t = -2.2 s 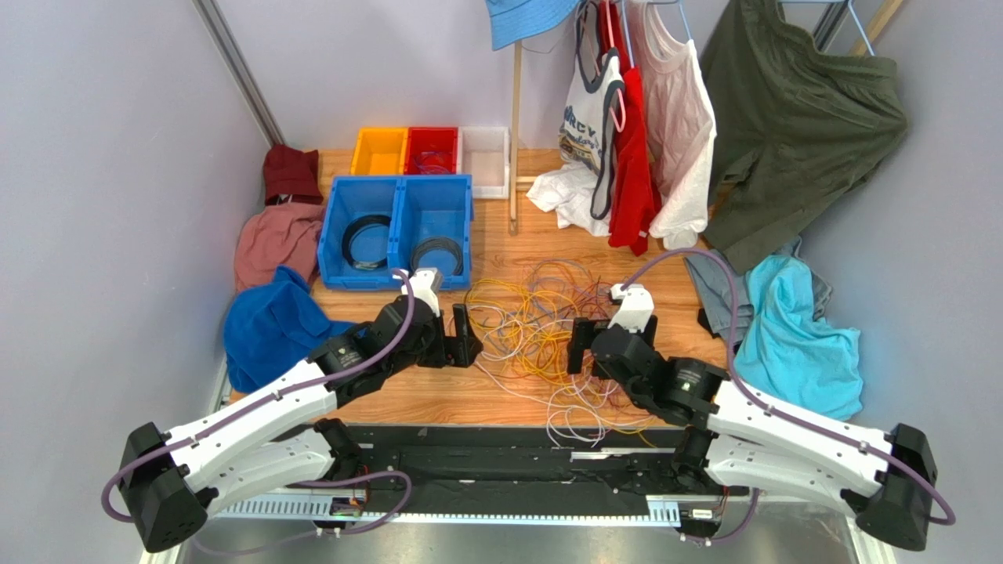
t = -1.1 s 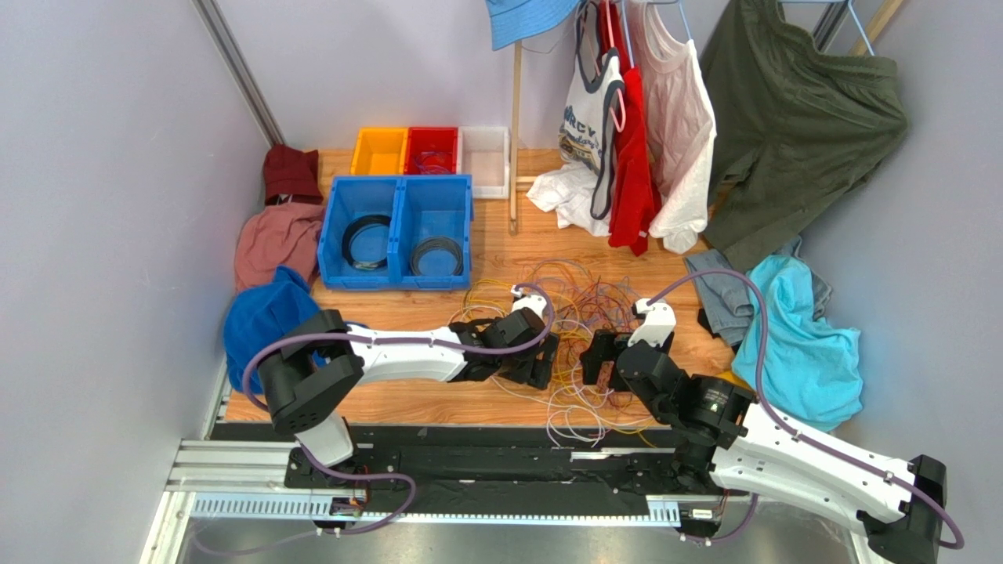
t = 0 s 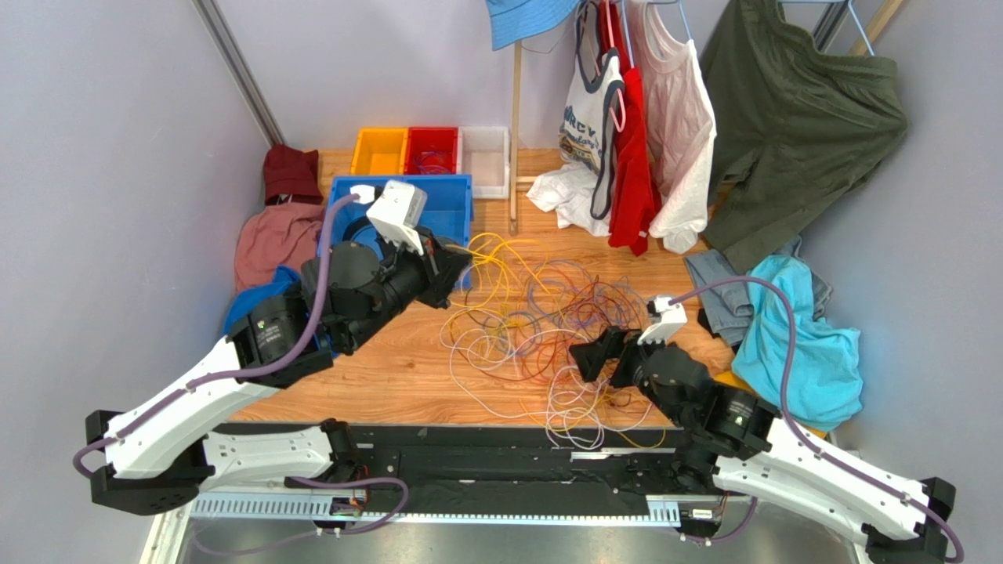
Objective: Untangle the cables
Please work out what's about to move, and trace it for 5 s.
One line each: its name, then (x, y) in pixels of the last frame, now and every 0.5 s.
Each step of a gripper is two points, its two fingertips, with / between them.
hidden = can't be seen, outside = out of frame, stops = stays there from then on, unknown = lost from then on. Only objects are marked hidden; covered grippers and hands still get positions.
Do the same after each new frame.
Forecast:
yellow cable: (492, 277) (509, 287) (506, 285) (527, 283) (544, 275) (531, 269) (520, 271) (521, 279) (517, 286) (465, 194) (429, 144)
yellow cable: (486, 321) (489, 330) (489, 334) (495, 344) (501, 354) (501, 354) (501, 354) (501, 357) (500, 364) (487, 352) (484, 352)
yellow cable: (489, 309) (492, 321) (492, 325) (499, 334) (508, 343) (508, 343) (508, 343) (507, 346) (503, 351) (490, 343) (487, 343)
robot's left gripper: (471, 254)/(471, 254) (487, 256)/(487, 256) (480, 264)/(480, 264) (441, 281)/(488, 300) (467, 296)/(503, 317) (505, 287)/(532, 320) (550, 291)/(576, 324) (593, 301)/(593, 301) (533, 281)/(533, 281) (467, 185)/(467, 185) (408, 111)/(408, 111)
robot's right gripper: (572, 348)/(608, 345) (547, 293)/(583, 280) (552, 281)/(557, 280) (581, 251)/(581, 251) (580, 179)/(580, 179) (555, 197)/(555, 197) (535, 207)/(535, 207) (528, 220)/(528, 220) (581, 251)/(619, 242) (572, 304)/(605, 298) (553, 337)/(582, 330)

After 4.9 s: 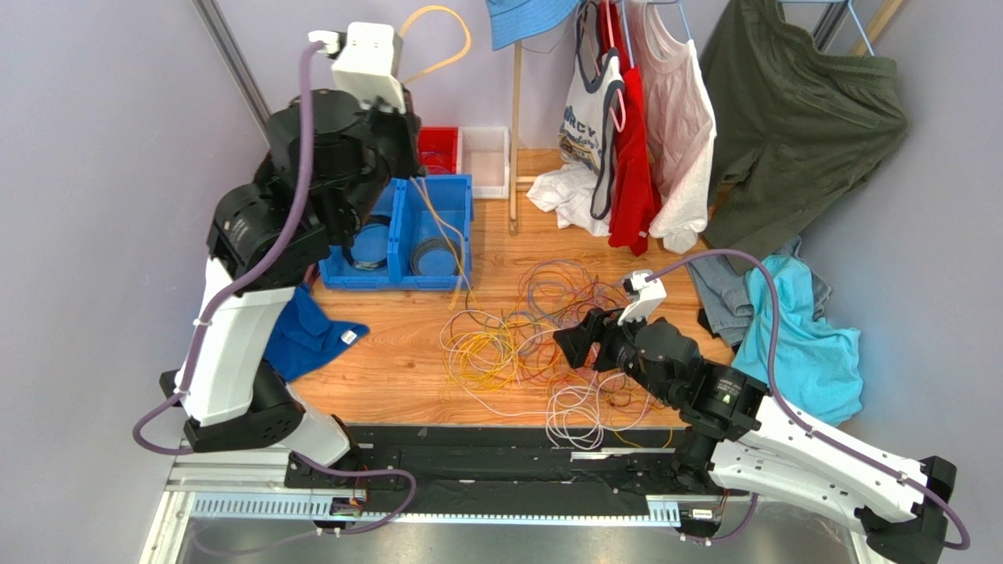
yellow cable: (434, 144) (403, 145) (414, 147) (445, 142) (440, 135) (449, 147) (447, 153) (435, 172) (434, 190) (434, 217) (434, 231)
robot's left gripper: (418, 119)/(418, 119) (399, 107)/(399, 107) (402, 114)/(402, 114) (432, 117)/(432, 117) (422, 96)/(422, 96) (440, 109)/(440, 109) (434, 133)/(434, 133) (405, 119)/(405, 119) (416, 144)/(416, 144) (417, 168)/(417, 168) (401, 212)/(431, 209)
robot's right gripper: (556, 334)/(585, 328) (506, 349)/(537, 340) (501, 335)/(501, 334) (534, 335)/(544, 333) (550, 348)/(561, 346) stops

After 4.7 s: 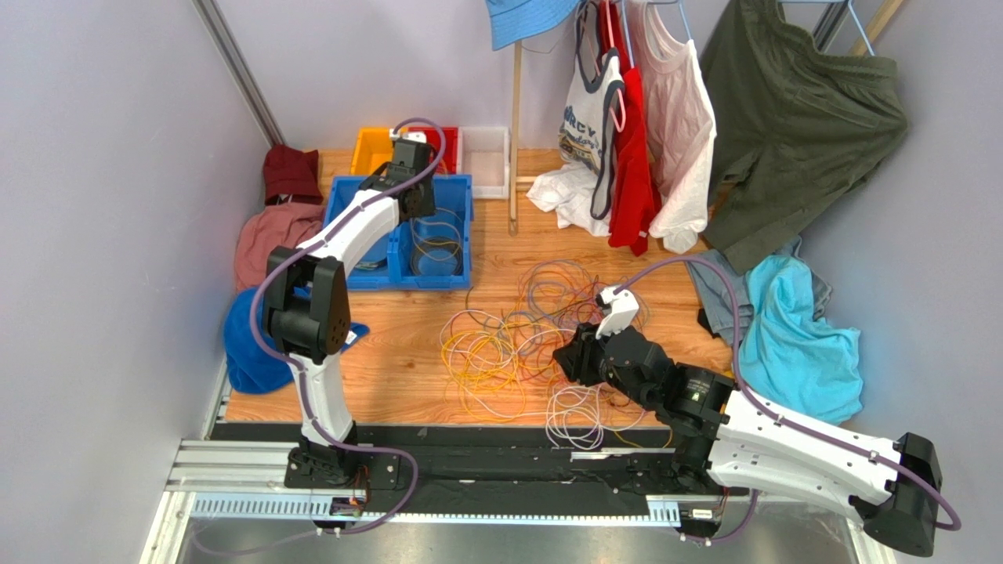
yellow cable: (483, 360) (483, 360) (483, 360) (484, 360) (477, 331) (456, 246) (445, 182) (439, 216) (426, 224) (433, 226) (435, 231)
robot's left gripper: (411, 208)/(424, 207) (396, 182)/(439, 182) (404, 223)/(449, 223) (456, 359)/(494, 371) (481, 380)/(481, 380) (450, 219)/(450, 219) (452, 159)/(452, 159) (448, 215)/(448, 215) (434, 189)/(434, 189) (432, 175)/(432, 175) (413, 183)/(455, 182)

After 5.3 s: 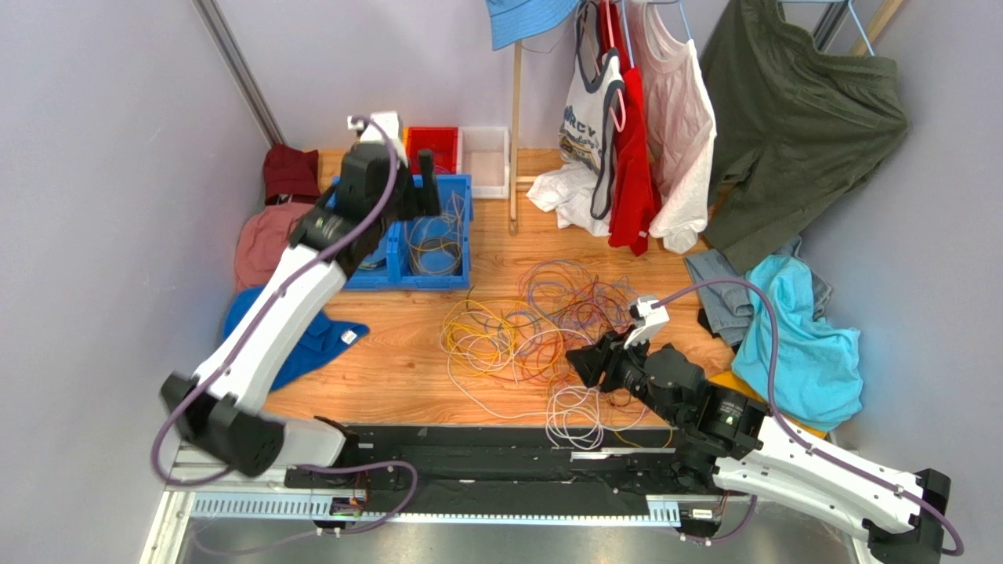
yellow cable: (483, 335) (483, 335) (486, 335) (496, 310) (497, 247) (531, 257) (542, 278) (539, 288) (569, 273) (620, 234) (596, 239)
robot's left gripper: (395, 196)/(439, 193) (463, 326)/(502, 334) (486, 325)/(521, 327) (507, 276)/(507, 276) (509, 154)/(509, 154) (564, 199)/(564, 199) (564, 225)/(564, 225) (552, 233)/(552, 233) (443, 254)/(488, 263) (458, 299)/(494, 306) (525, 313)/(545, 346)
robot's right gripper: (568, 354)/(581, 350) (566, 355)/(579, 352) (565, 357)/(578, 354) (570, 357)/(582, 354) (566, 356)/(582, 351) (580, 308)/(602, 296) (554, 293)/(580, 283) (545, 272)/(551, 270) (606, 222)/(606, 222) (668, 183)/(668, 183) (623, 197)/(623, 197)

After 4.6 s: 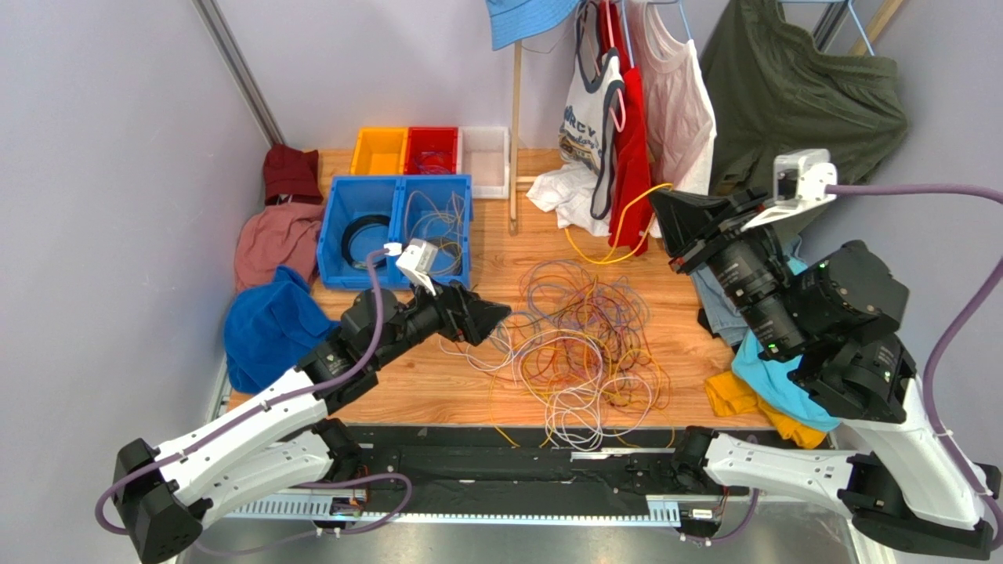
yellow cable: (610, 235) (591, 241) (577, 246) (580, 259) (471, 222) (443, 199) (439, 184) (435, 172) (439, 180) (436, 211) (434, 227)
robot's left gripper: (479, 296)/(509, 308) (538, 312)/(559, 346) (558, 300)/(580, 327) (573, 305)/(573, 305) (448, 164)/(448, 164) (413, 131)/(413, 131) (377, 66)/(377, 66) (366, 27)/(366, 27) (389, 55)/(389, 55) (389, 116)/(389, 116) (419, 176)/(419, 176)
robot's right gripper: (650, 189)/(650, 189) (615, 200)/(615, 200) (610, 203)/(610, 203) (617, 215)/(620, 214) (598, 300)/(624, 292) (594, 323)/(619, 317) (581, 337)/(605, 329) (573, 337)/(596, 329) (565, 341)/(589, 332) stops

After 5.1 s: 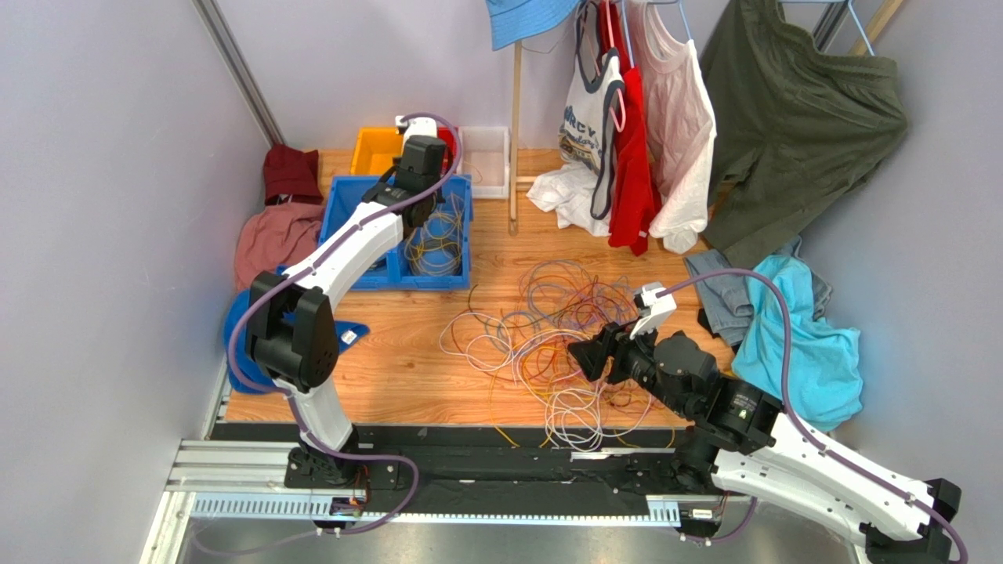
white cable: (549, 376) (549, 376) (549, 376) (549, 376) (549, 376) (549, 376) (549, 376) (549, 376) (547, 374) (535, 362) (516, 339)
robot's left gripper: (420, 188)/(420, 188) (412, 228)/(412, 228) (411, 220)/(411, 220) (411, 223)/(429, 218) (384, 185)/(426, 171) (490, 289)/(528, 300) (503, 330)/(537, 343) (500, 337)/(519, 340) (500, 325)/(500, 325) (456, 254)/(456, 254) (405, 192)/(405, 192)
robot's right gripper: (569, 346)/(592, 339) (571, 348)/(593, 341) (570, 348)/(592, 341) (570, 347)/(592, 340) (569, 349)/(591, 343) (578, 349)/(600, 344) (583, 357)/(606, 354) (583, 359)/(606, 355) (584, 359)/(607, 356) (582, 363)/(604, 360) (574, 360)/(599, 356)

